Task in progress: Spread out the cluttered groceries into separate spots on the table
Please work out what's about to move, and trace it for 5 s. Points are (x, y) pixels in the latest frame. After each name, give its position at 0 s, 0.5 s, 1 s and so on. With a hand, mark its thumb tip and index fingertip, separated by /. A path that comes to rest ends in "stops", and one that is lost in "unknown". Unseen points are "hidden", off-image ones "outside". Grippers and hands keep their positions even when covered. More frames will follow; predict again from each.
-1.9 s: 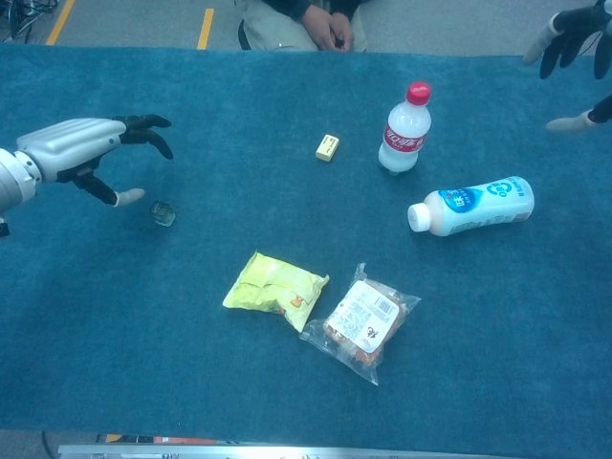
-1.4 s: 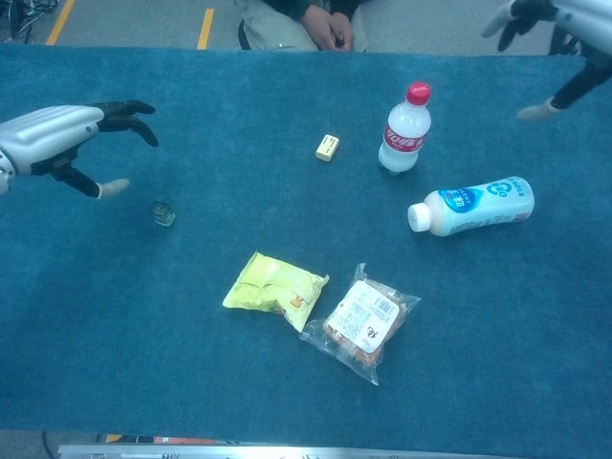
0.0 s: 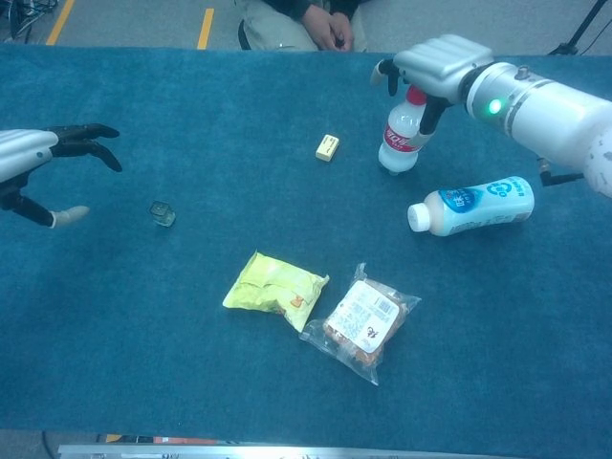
cola bottle with red cap: (404, 132) (404, 135) (399, 143) (400, 160) (411, 174) (446, 160) (465, 156) (471, 156) stops
left robot hand: (88, 209)/(121, 170) (90, 210)/(122, 171) (86, 210)/(118, 171) (85, 214)/(118, 176) (87, 221)/(121, 182) (95, 226)/(129, 188) (99, 225)/(132, 187) (111, 203)/(142, 166) (107, 183)/(137, 147) (84, 183)/(115, 145) (60, 190)/(94, 149)
right robot hand: (408, 144)/(374, 84) (408, 151)/(388, 110) (404, 160)/(386, 123) (405, 177)/(386, 139) (416, 190)/(397, 153) (450, 177)/(429, 132) (474, 168)/(438, 100) (487, 138)/(447, 46) (474, 104)/(436, 7) (424, 105)/(387, 25) (370, 125)/(333, 64)

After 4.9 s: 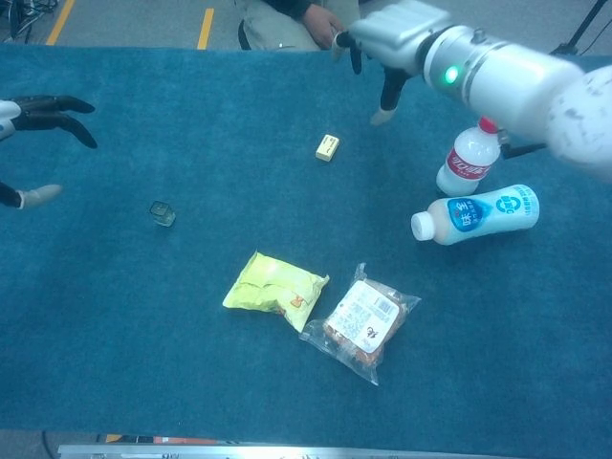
small yellow eraser: (327, 147) (327, 147) (327, 147) (327, 147) (327, 147) (327, 147) (327, 148) (327, 149) (331, 153) (331, 156) (318, 162)
left robot hand: (61, 188)/(96, 147) (55, 197)/(89, 155) (39, 202)/(73, 161) (29, 202)/(62, 161) (25, 202)/(59, 161) (21, 201)/(54, 160) (12, 199)/(45, 158) (7, 197)/(39, 156) (6, 198)/(38, 156) (9, 198)/(42, 157) (12, 198)/(44, 156)
right robot hand: (372, 121)/(336, 59) (364, 138)/(323, 84) (350, 152)/(308, 104) (342, 151)/(308, 113) (347, 154)/(318, 121) (347, 158)/(319, 127) (343, 159)/(319, 133) (336, 162)/(320, 141) (339, 164)/(324, 145) (339, 166)/(324, 147) (325, 171)/(311, 152)

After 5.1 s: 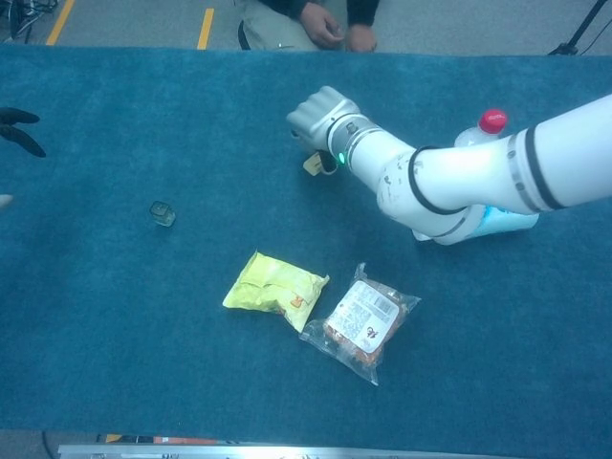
small yellow eraser: (317, 163) (273, 173) (265, 195) (271, 213) (272, 213) (272, 213) (272, 213) (272, 213) (272, 213) (270, 214) (265, 216)
left robot hand: (12, 198)/(44, 156) (6, 197)/(39, 155) (0, 195)/(29, 152) (31, 198)/(60, 161) (95, 205)/(127, 179) (171, 206)/(202, 184) (221, 210)/(254, 190) (245, 218)/(277, 200) (253, 224)/(282, 207) (255, 226)/(280, 211) (257, 226)/(275, 213)
right robot hand: (323, 172)/(310, 153) (281, 181)/(269, 163) (269, 185)/(238, 146) (320, 146)/(274, 81) (419, 79)/(380, 7) (515, 57)/(490, 0) (568, 59)/(546, 0) (586, 65)/(568, 0) (594, 67)/(577, 0) (599, 69)/(582, 0) (603, 71)/(587, 0)
human hand on the left: (339, 32)/(342, 39) (339, 30)/(342, 40) (341, 30)/(344, 40) (341, 30)/(343, 41) (340, 32)/(341, 42) (337, 37)/(336, 47) (337, 40)/(333, 49) (336, 41)/(331, 49) stops
human hand on the right: (348, 48)/(357, 55) (348, 52)/(357, 60) (350, 53)/(358, 60) (349, 49)/(356, 56) (347, 44)/(354, 50) (342, 42)/(348, 49) (337, 40)/(343, 50) stops

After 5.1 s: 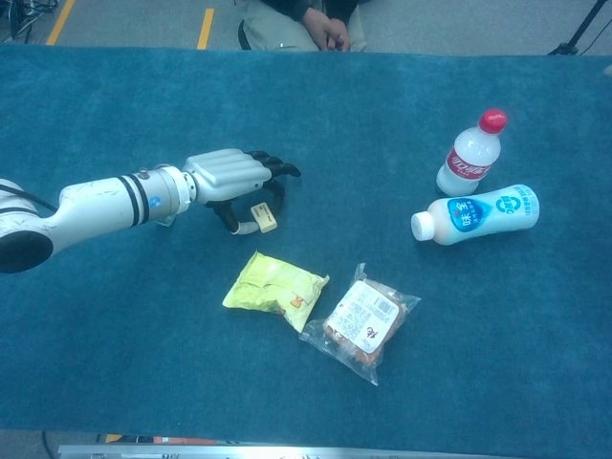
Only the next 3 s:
small yellow eraser: (264, 217) (238, 192) (181, 180) (169, 190) stops
left robot hand: (258, 226)/(274, 214) (233, 201)/(248, 188) (176, 189)/(191, 177) (147, 171)/(176, 142) (65, 115)/(87, 65) outside outside
right robot hand: (604, 71)/(588, 0) (601, 72)/(584, 0) (591, 76)/(579, 1) outside outside outside outside

